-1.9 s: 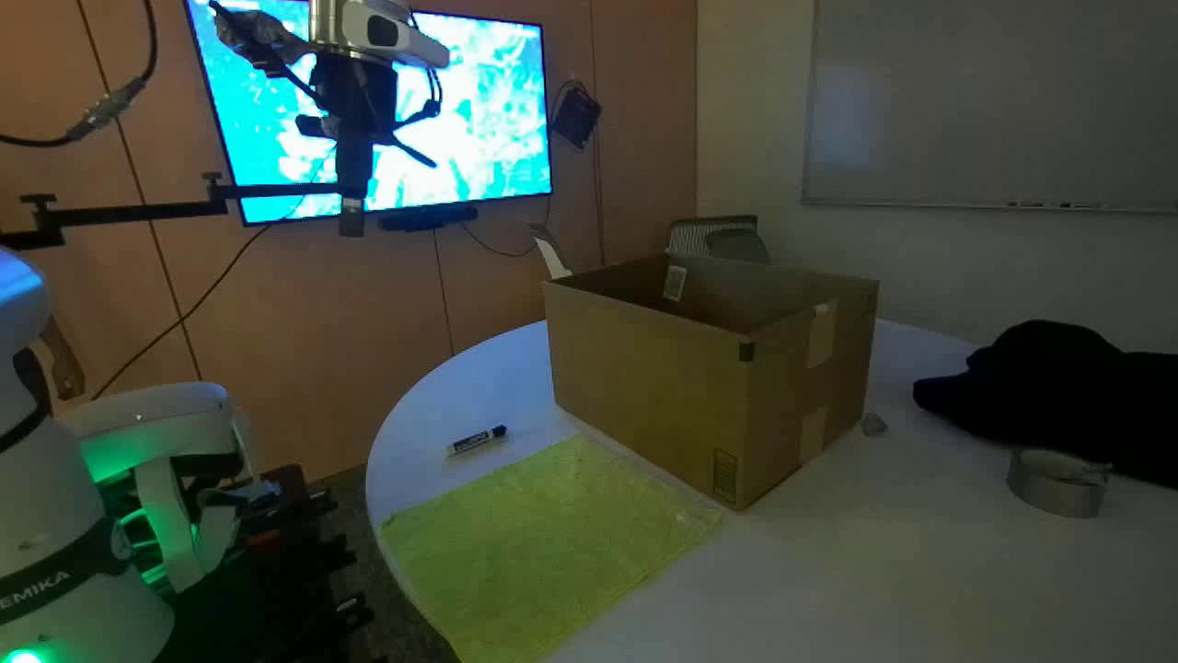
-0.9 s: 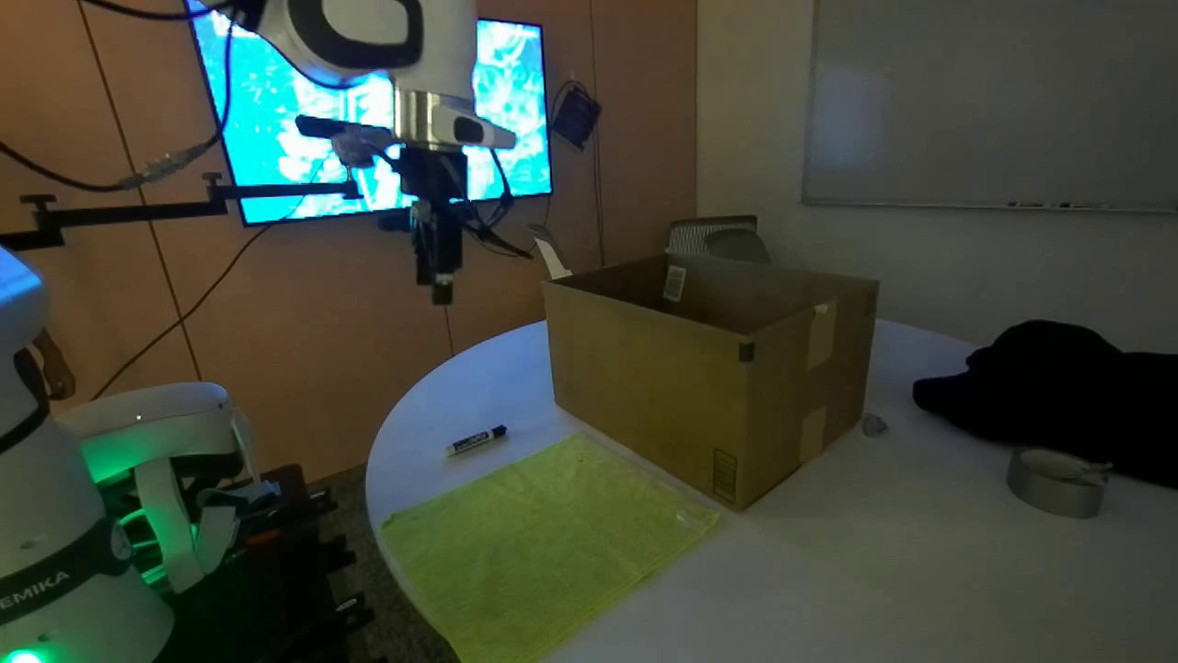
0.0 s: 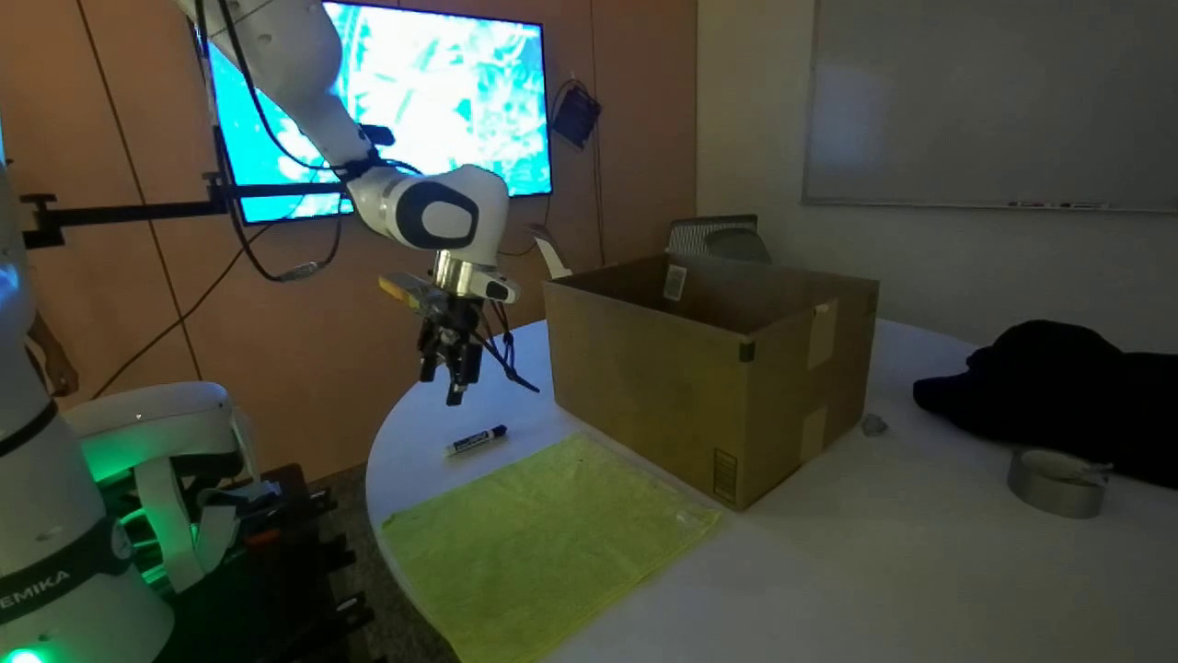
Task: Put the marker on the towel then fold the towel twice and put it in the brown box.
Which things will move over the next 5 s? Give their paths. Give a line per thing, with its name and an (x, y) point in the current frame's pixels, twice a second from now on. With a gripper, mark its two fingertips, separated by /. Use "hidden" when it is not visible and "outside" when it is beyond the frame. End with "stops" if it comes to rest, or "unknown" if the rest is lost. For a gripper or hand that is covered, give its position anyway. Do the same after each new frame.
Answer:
black and white marker: (477, 440) (477, 440) (477, 440) (477, 441) (479, 443) (485, 441) (503, 448) (519, 475) (523, 500) stops
gripper: (454, 404)/(429, 383) (455, 421)/(430, 397) (474, 448)/(448, 424) (483, 456)/(457, 439) (484, 450)/(471, 444) (485, 447)/(478, 445) (508, 447)/(502, 443) (524, 481)/(519, 477) (525, 504)/(520, 500) (533, 506)/(518, 490) (532, 478)/(510, 458)

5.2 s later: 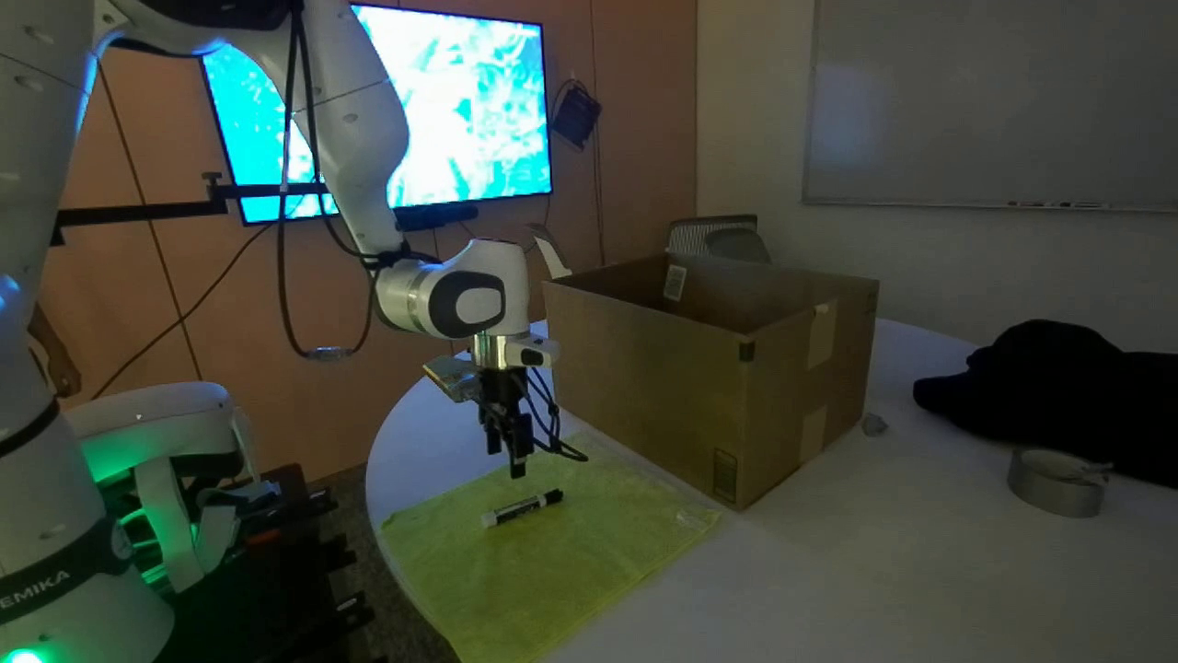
gripper: (519, 475)/(496, 454) (503, 493)/(478, 468) (503, 500)/(475, 474) (499, 497)/(480, 480) (493, 493)/(490, 490) (503, 478)/(501, 476) (523, 483)/(521, 481) (540, 521)/(540, 517) (541, 543)/(545, 532) (535, 547)/(546, 509) (490, 569)/(495, 517)

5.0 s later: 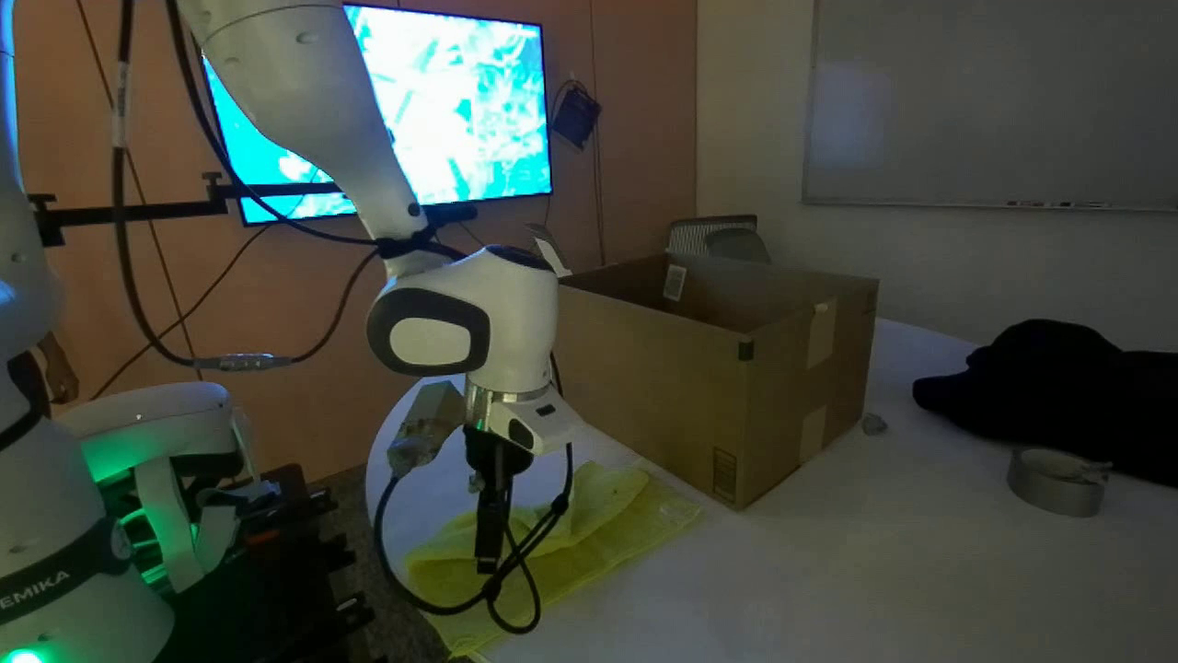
yellow towel: (543, 552) (543, 552) (543, 552) (541, 552) (546, 548) (563, 534) (583, 519) (599, 486) (609, 491) (619, 499) (621, 497)
gripper: (490, 569)/(495, 517) (452, 605)/(442, 553) (477, 612)/(459, 563) (483, 619)/(462, 571) (482, 615)/(470, 592) (481, 603)/(480, 602) (521, 541)/(520, 541) (539, 448)/(539, 448) (572, 451)/(572, 450) (600, 467)/(600, 464) (608, 477)/(609, 449)

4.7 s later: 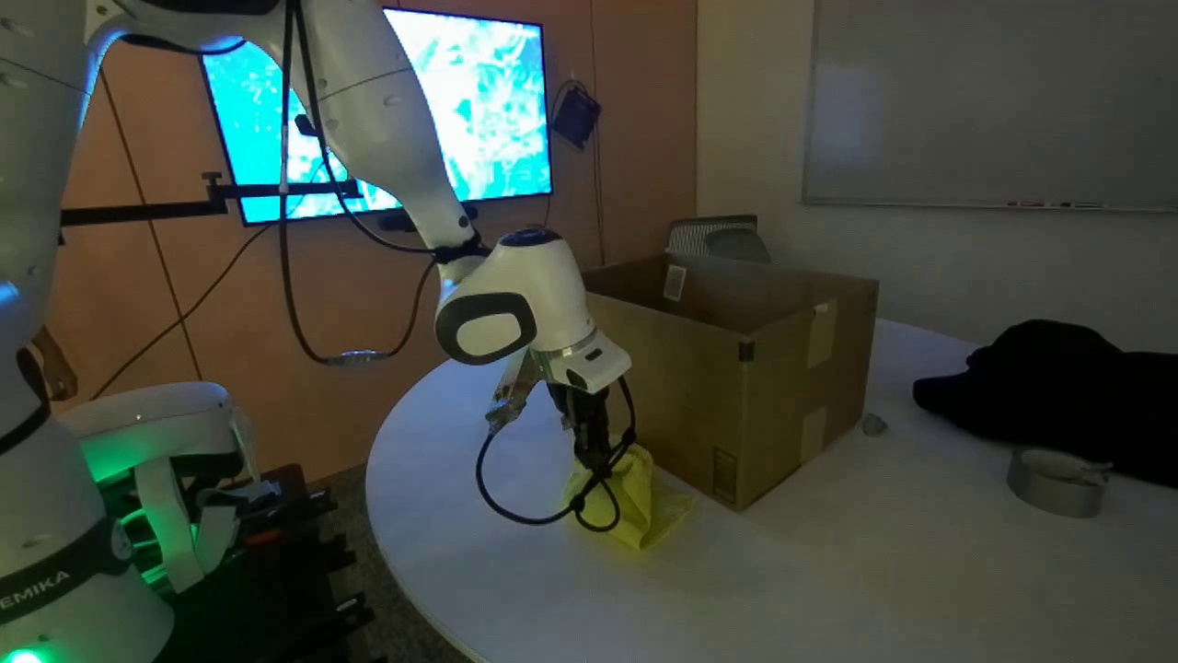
yellow towel: (622, 499) (621, 496) (620, 494) (620, 494) (620, 494) (622, 497) (625, 504) (628, 508) (627, 505) (626, 499) (627, 460)
gripper: (605, 475)/(606, 461) (612, 461)/(610, 425) (605, 431)/(585, 396) (601, 430)/(563, 406) (604, 449)/(557, 431) (615, 472)/(570, 452) (633, 498)/(588, 474) (640, 514)/(596, 488) (630, 515)/(604, 499) (620, 511)/(612, 507) (618, 495)/(613, 491)

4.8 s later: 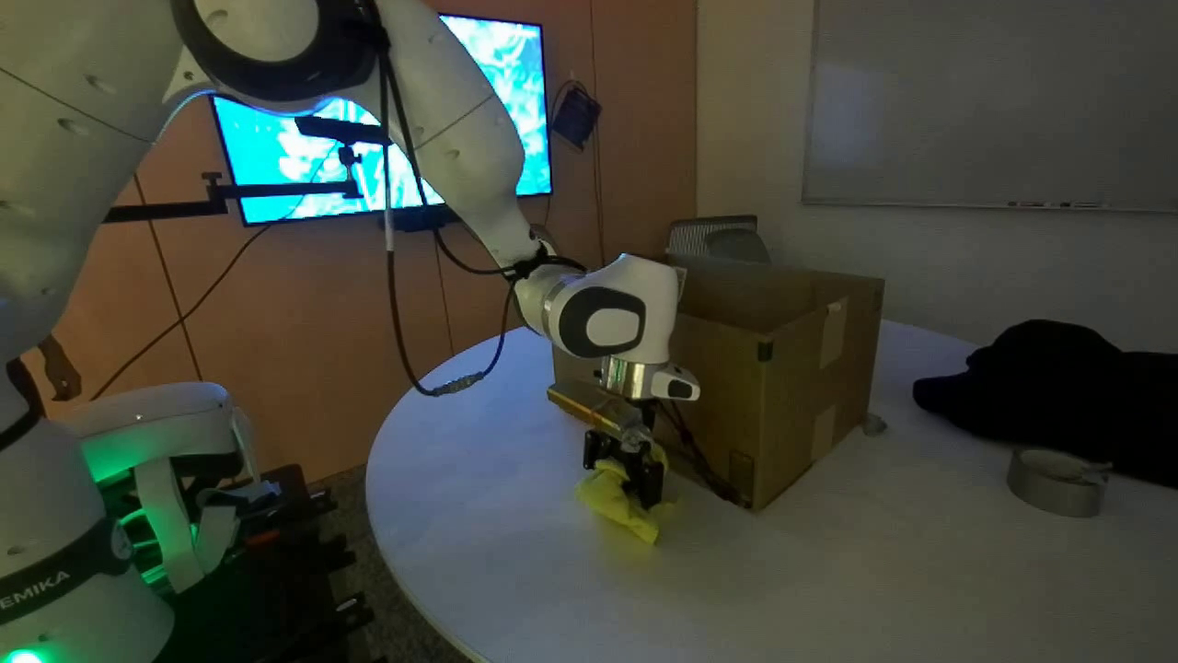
yellow towel: (626, 495) (628, 407) (630, 319) (625, 270) (617, 260) (621, 274) (628, 273) hidden hidden hidden hidden
gripper: (618, 509)/(613, 506) (626, 446)/(620, 442) (632, 341)/(627, 339) (624, 269)/(619, 267) (611, 277)/(607, 275) (616, 291)/(612, 289) (631, 288)/(622, 284) (638, 283)/(614, 273) (642, 287)/(610, 279) (646, 270)/(606, 262) (551, 299)/(512, 279)

